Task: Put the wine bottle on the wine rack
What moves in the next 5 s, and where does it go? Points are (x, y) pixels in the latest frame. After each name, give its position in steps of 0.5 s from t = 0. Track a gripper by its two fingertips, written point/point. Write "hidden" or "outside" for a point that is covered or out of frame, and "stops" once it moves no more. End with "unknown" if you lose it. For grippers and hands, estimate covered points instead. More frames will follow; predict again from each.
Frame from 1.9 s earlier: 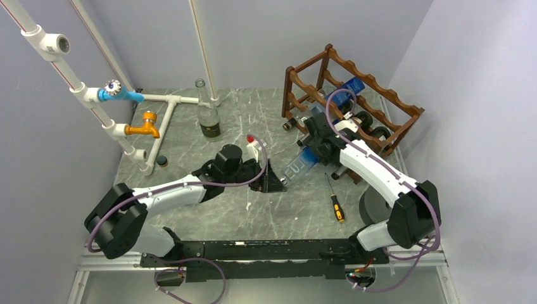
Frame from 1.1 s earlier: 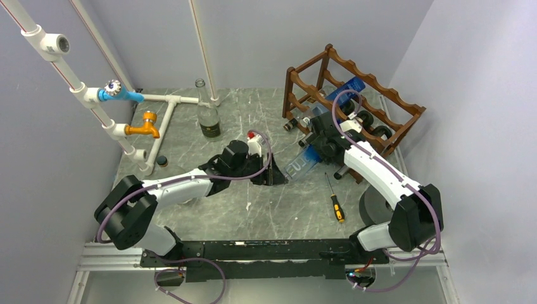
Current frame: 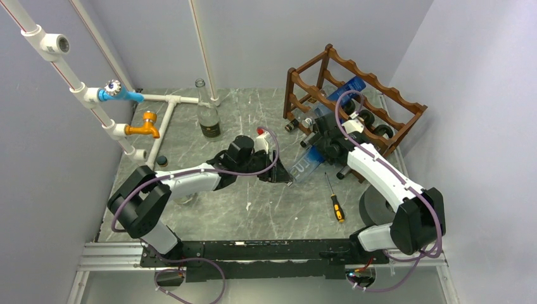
blue square glass bottle: (315, 155) (315, 155) (315, 155) (316, 154) (317, 153) (320, 150) (322, 147) (320, 146) (322, 139) (326, 132) (329, 128)
robot's left gripper: (284, 178)/(292, 180) (285, 177)/(293, 181) (287, 180)/(291, 183) (287, 182)/(291, 184) (287, 181)/(291, 182) (287, 179)/(292, 181) (289, 177)/(294, 178) (289, 178)/(294, 179) (294, 165)/(300, 166) (298, 147)/(303, 149) (302, 142)/(307, 144)
robot's right gripper: (315, 143)/(326, 154) (315, 143)/(326, 154) (315, 142)/(325, 154) (311, 137)/(330, 152) (312, 143)/(336, 148) (340, 102)/(367, 106) (343, 115)/(364, 117) (339, 122)/(354, 121) (337, 122)/(351, 122) stops

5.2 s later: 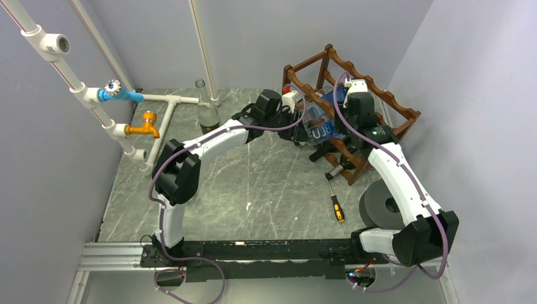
blue square glass bottle: (330, 127) (329, 128) (331, 128) (334, 126) (336, 125) (341, 121) (346, 118) stops
robot's left gripper: (303, 139)/(309, 140) (303, 143)/(308, 144) (303, 143)/(308, 144) (305, 142)/(310, 143) (308, 143)/(312, 143) (313, 140)/(317, 140) (317, 138)/(322, 137) (312, 137)/(321, 136) (302, 140)/(314, 137) (310, 138)/(316, 138) (310, 137)/(320, 135)

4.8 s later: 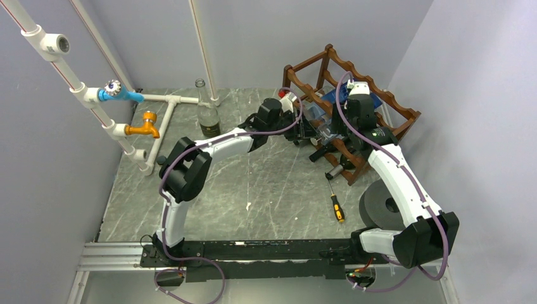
clear wine bottle with dark label: (207, 114) (207, 114) (207, 114) (207, 114) (207, 114) (207, 114) (207, 114) (207, 114) (207, 114) (217, 129) (228, 145)
robot's left gripper: (311, 138)/(319, 136) (308, 138)/(322, 134) (306, 137)/(322, 135) (308, 134)/(323, 134) (286, 131)/(301, 139) (208, 127)/(229, 147) (169, 125)/(199, 139) (177, 130)/(206, 143) (158, 134)/(190, 142) (152, 135)/(184, 140) (154, 134)/(186, 139)
robot's right gripper: (335, 123)/(352, 124) (334, 123)/(352, 124) (334, 123)/(352, 124) (332, 123)/(352, 124) (329, 113)/(356, 113) (298, 111)/(324, 107) (238, 123)/(259, 115) (208, 109)/(229, 101) (194, 99)/(214, 92) (199, 102)/(207, 98) (220, 138)/(225, 129)

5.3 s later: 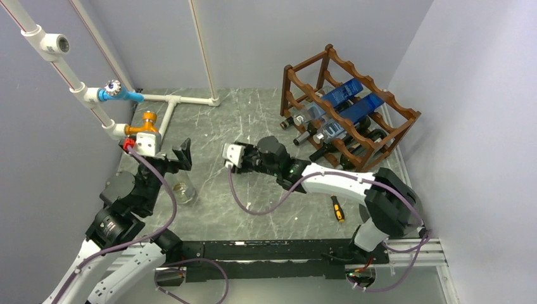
clear wine bottle with dark label: (234, 154) (235, 169) (242, 168) (246, 167) (247, 170) (247, 172) (247, 173) (252, 175) (261, 177) (269, 178) (276, 180)
robot's left gripper: (157, 133)/(189, 138) (169, 135)/(199, 139) (209, 138)/(233, 146) (224, 148)/(245, 154) (237, 159)/(255, 162) (241, 159)/(256, 162) (241, 159)/(256, 162) (237, 159)/(255, 162) (225, 138)/(246, 145) (197, 121)/(223, 128) (201, 123)/(226, 131)
robot's right gripper: (227, 160)/(229, 149) (226, 188)/(225, 178) (230, 190)/(228, 182) (232, 191)/(230, 183) (233, 193)/(230, 185) (241, 204)/(239, 183) (260, 211)/(261, 186) (263, 182)/(281, 163) (265, 166)/(288, 159) (254, 146)/(277, 153) (269, 161)/(289, 167)

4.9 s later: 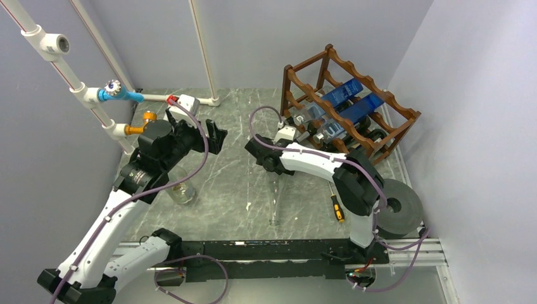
clear wine bottle with dark label: (276, 180) (277, 179) (277, 179) (275, 180) (275, 180) (273, 174) (269, 168) (265, 157) (263, 147) stops
robot's left gripper: (201, 123)/(226, 131) (203, 124)/(228, 133) (209, 128)/(233, 138) (208, 129)/(232, 140) (206, 158)/(229, 164) (215, 179)/(235, 181) (228, 184)/(246, 186) (223, 171)/(242, 177) (234, 173)/(250, 182) (238, 176)/(251, 183) (247, 177)/(252, 181)
robot's right gripper: (268, 160)/(290, 167) (270, 160)/(290, 166) (266, 158)/(288, 162) (269, 164)/(290, 167) (268, 166)/(289, 169) (269, 161)/(289, 165) (263, 153)/(280, 161) (262, 144)/(275, 153) (261, 134)/(271, 144) stops

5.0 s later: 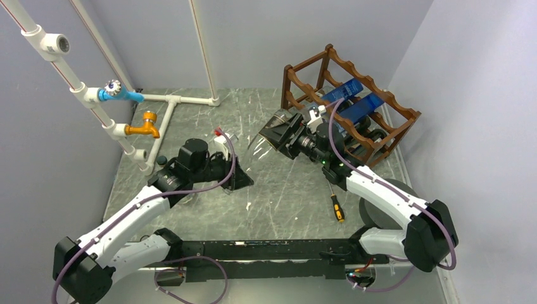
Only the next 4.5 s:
clear wine bottle with dark label: (263, 144) (259, 147) (253, 151) (278, 157) (307, 165) (325, 162) (331, 160) (338, 157) (348, 152) (355, 149)
robot's left gripper: (247, 177)/(252, 181) (240, 181)/(246, 182) (237, 185)/(243, 187) (258, 199)/(264, 204) (283, 194)/(288, 199) (299, 189)/(305, 194) (304, 187)/(310, 192) (316, 181)/(323, 185) (326, 173)/(333, 177) (338, 165)/(345, 168)
robot's right gripper: (262, 131)/(271, 143) (268, 138)/(283, 141) (298, 128)/(323, 126) (328, 126)/(357, 127) (341, 122)/(358, 124) (339, 122)/(355, 123) (340, 121)/(352, 121) (342, 121)/(351, 121) (341, 121)/(351, 122) (347, 117)/(358, 119)

